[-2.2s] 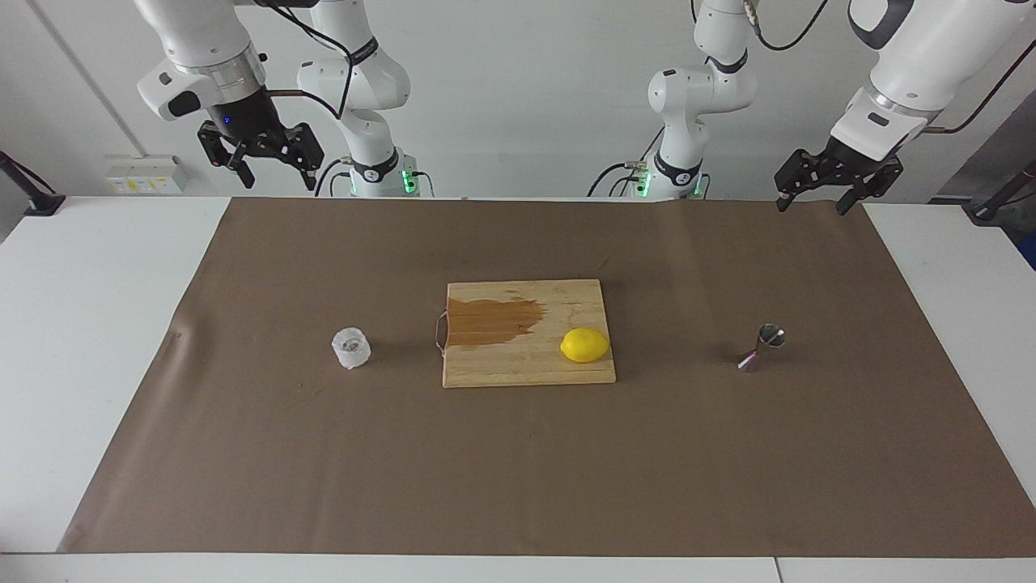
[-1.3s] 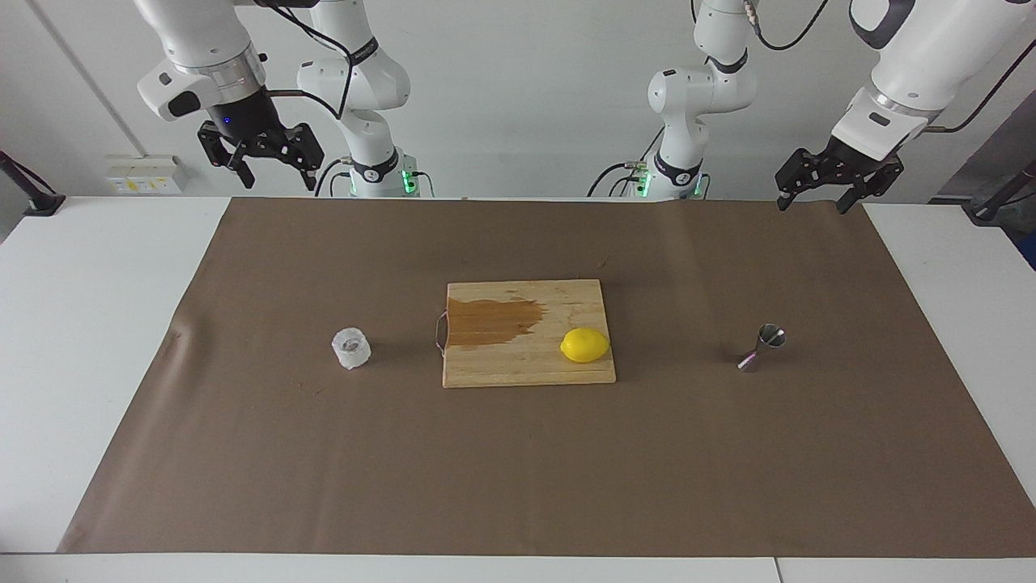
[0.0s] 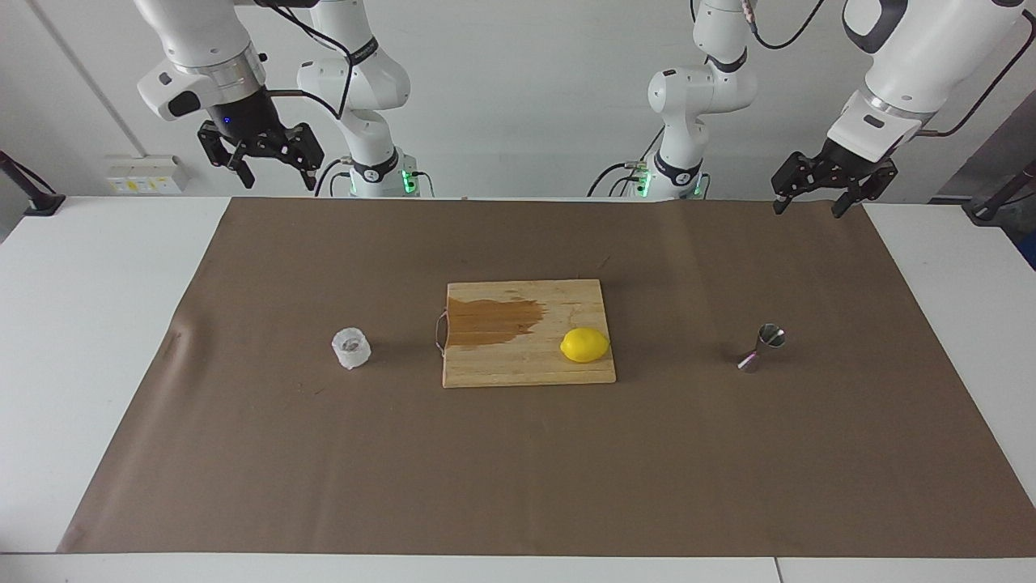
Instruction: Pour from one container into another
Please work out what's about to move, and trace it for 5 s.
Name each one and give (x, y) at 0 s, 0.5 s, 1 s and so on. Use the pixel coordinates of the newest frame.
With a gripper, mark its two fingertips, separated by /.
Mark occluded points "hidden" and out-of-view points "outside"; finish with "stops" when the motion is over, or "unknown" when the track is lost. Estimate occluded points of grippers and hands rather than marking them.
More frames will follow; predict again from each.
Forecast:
robot's left gripper: (783, 209)/(837, 211) (779, 209)/(832, 213) (756, 211)/(793, 218) (735, 253)/(751, 236) (763, 294)/(768, 261) (773, 314)/(770, 274) (777, 345)/(771, 303) (782, 358)/(775, 316) stops

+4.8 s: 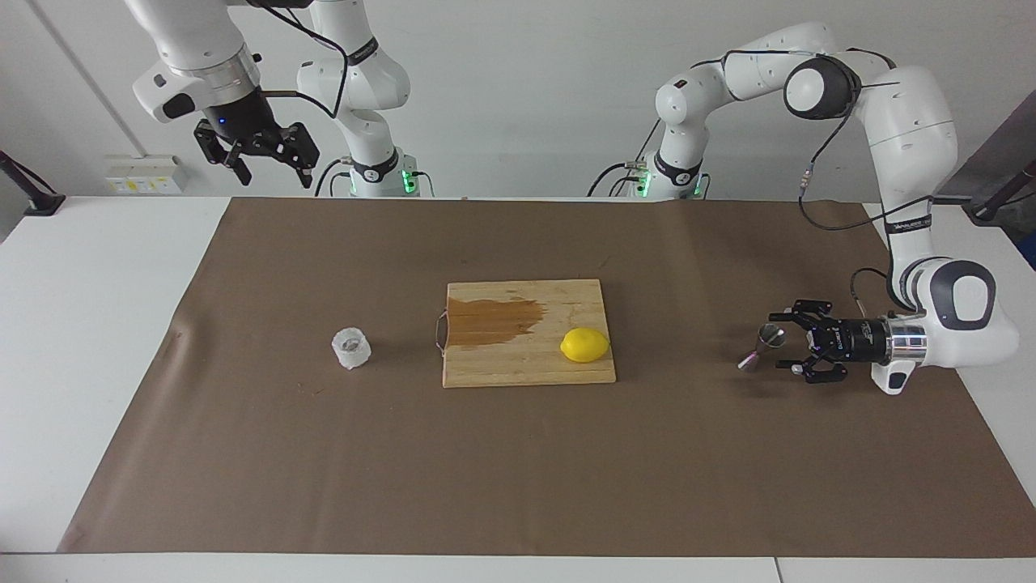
metal jigger: (761, 347) (761, 347) (761, 347) (761, 347) (761, 348) (761, 350) (730, 339) (691, 325) (638, 293) (554, 288) (505, 289)
robot's left gripper: (786, 363)/(777, 321) (783, 363)/(775, 321) (783, 365)/(774, 324) (780, 365)/(772, 325) (771, 355)/(767, 334) (770, 355)/(766, 334) (740, 345)/(738, 324) (673, 312)/(677, 292) (606, 287)/(610, 266) (530, 291)/(531, 270) (504, 295)/(503, 276)

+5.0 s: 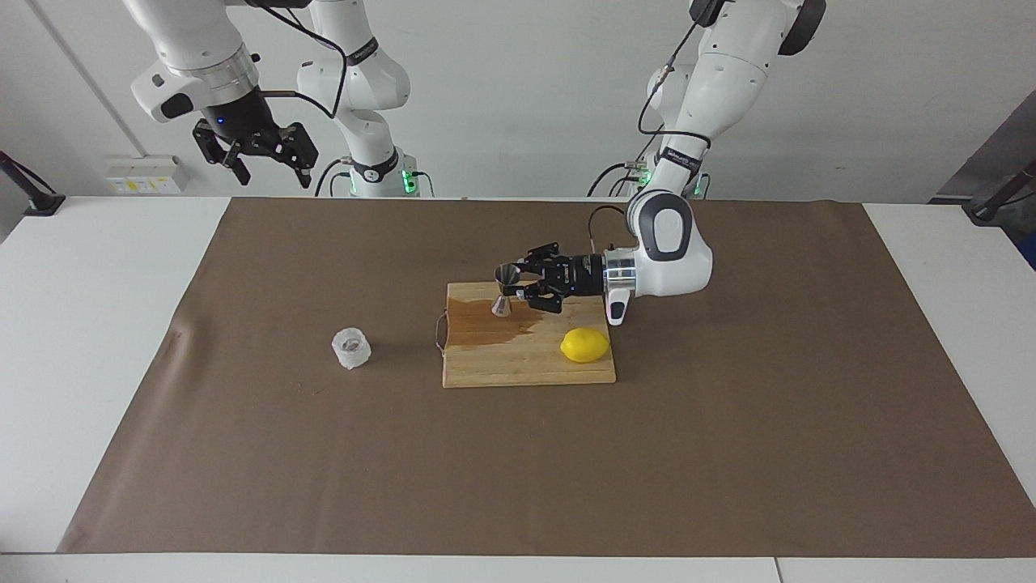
small clear glass: (351, 348) (351, 348) (351, 348) (351, 348) (351, 348) (351, 348) (351, 348) (351, 348) (351, 348) (351, 348) (376, 340)
robot's left gripper: (503, 295)/(503, 276) (509, 303)/(507, 284) (501, 302)/(498, 283) (501, 303)/(498, 285) (508, 310)/(503, 273) (510, 282)/(512, 242) (553, 264)/(570, 234) (579, 255)/(610, 251) (627, 265)/(668, 272) (676, 249)/(725, 252) (704, 215)/(757, 217)
robot's right gripper: (246, 180)/(303, 183) (248, 183)/(306, 183) (244, 213)/(303, 194) (265, 247)/(310, 214) (286, 285)/(312, 245) (318, 328)/(330, 286) (333, 346)/(340, 307) (341, 358)/(348, 321) (349, 362)/(359, 326) (354, 363)/(363, 334) (371, 355)/(377, 336)

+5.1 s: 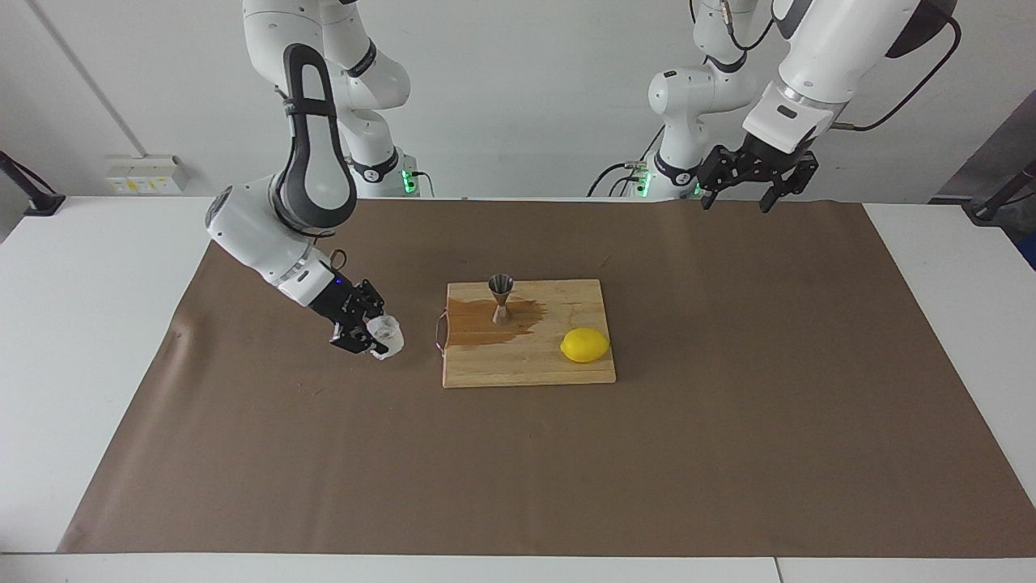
small clear glass: (384, 337) (425, 316) (459, 295) (469, 285) (472, 276) (474, 272) (473, 273) (473, 275) (473, 275) (478, 275) (484, 276)
robot's left gripper: (708, 206)/(762, 209) (753, 200)/(808, 201) (748, 198)/(803, 199) (755, 196)/(812, 198) (749, 201)/(805, 202) (749, 199)/(805, 200) (750, 199)/(806, 199) (753, 199)/(808, 199) stops
robot's right gripper: (385, 351)/(392, 332) (426, 331)/(432, 311) (454, 310)/(461, 293) (468, 295)/(473, 280) (470, 288)/(475, 273) (474, 283)/(476, 271) (473, 285)/(474, 274) (474, 286)/(474, 275) (473, 286)/(474, 275) (476, 286)/(479, 275) (484, 286)/(488, 275)

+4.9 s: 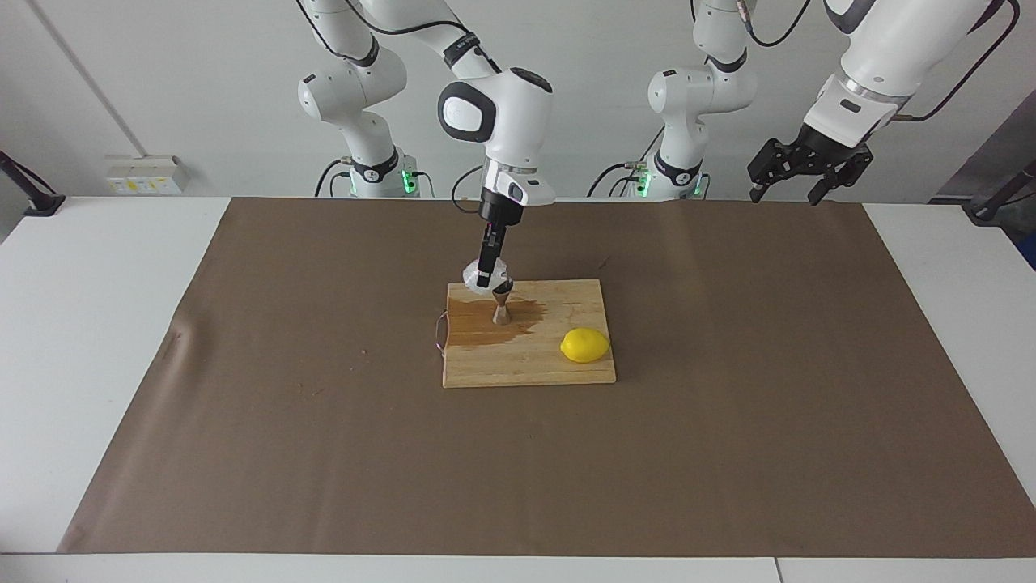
small clear glass: (484, 275) (482, 276) (461, 284) (418, 297) (370, 307) (348, 314) stops
robot's right gripper: (483, 286)/(487, 275) (477, 289)/(483, 278) (460, 298)/(466, 282) (420, 313)/(426, 293) (372, 323)/(377, 303) (345, 325)/(350, 307) (349, 330)/(354, 312) (336, 330)/(349, 299) (320, 315)/(342, 284) (295, 310)/(332, 277) (259, 304)/(314, 272)

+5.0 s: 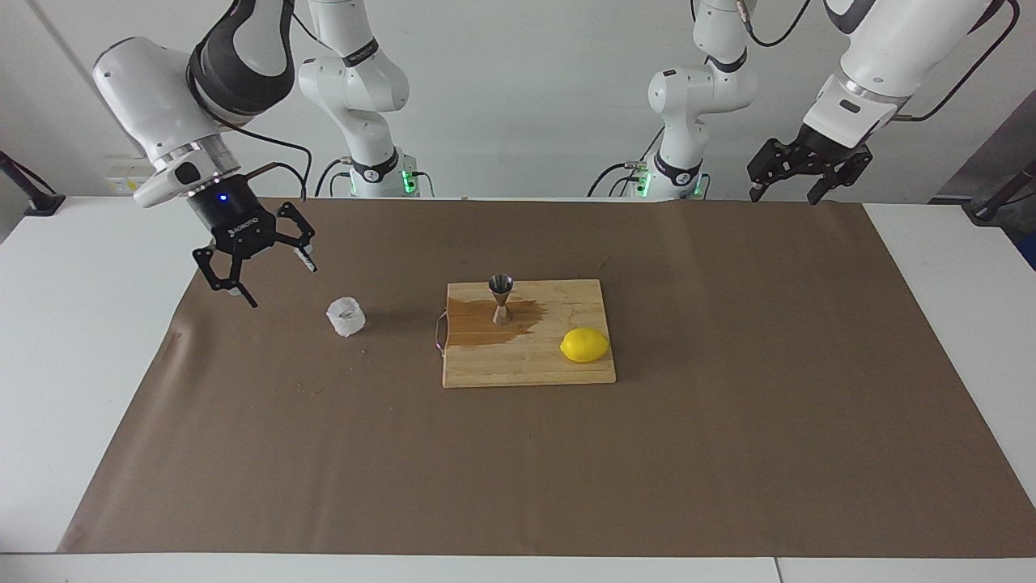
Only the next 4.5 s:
robot's right gripper: (259, 305)/(314, 272) (236, 286)/(298, 266) (242, 251)/(305, 251) (235, 220)/(296, 229) (237, 218)/(297, 228) (239, 213)/(299, 223) (246, 209)/(306, 219) (239, 206)/(300, 214) (242, 205)/(302, 213) (246, 196)/(306, 203)

